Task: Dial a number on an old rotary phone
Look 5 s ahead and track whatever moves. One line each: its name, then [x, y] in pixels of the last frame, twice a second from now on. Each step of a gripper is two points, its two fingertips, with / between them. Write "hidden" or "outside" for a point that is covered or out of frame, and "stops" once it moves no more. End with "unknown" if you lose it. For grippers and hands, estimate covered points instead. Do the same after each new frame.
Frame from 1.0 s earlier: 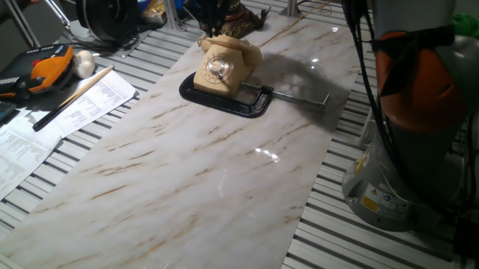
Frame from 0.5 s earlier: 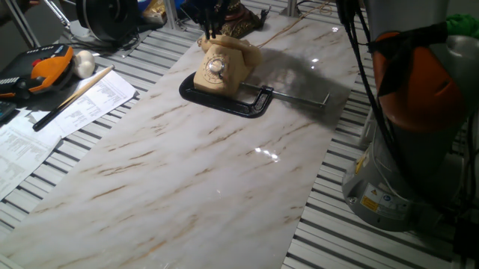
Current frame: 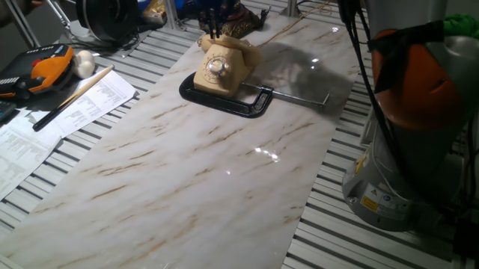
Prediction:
gripper: [213, 37]/[216, 37] [217, 40]/[220, 40] [216, 48]/[219, 48] [213, 51]/[216, 52] [213, 50]/[216, 51] [213, 52]/[216, 52] [215, 52]/[218, 52] [216, 52]/[219, 52] [217, 53]/[220, 53] [219, 53]/[222, 53] [220, 57]/[223, 57]

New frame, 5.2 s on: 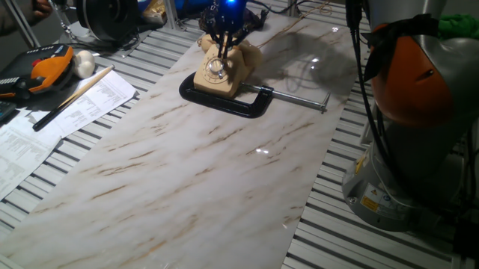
gripper: [220, 57]/[223, 58] [220, 58]/[223, 59] [220, 57]/[222, 58] [219, 59]/[222, 60] [218, 61]/[221, 62] [216, 64]/[219, 65] [214, 66]/[216, 67] [213, 67]/[215, 68] [211, 68]/[214, 69] [210, 66]/[212, 67] [207, 60]/[210, 61]

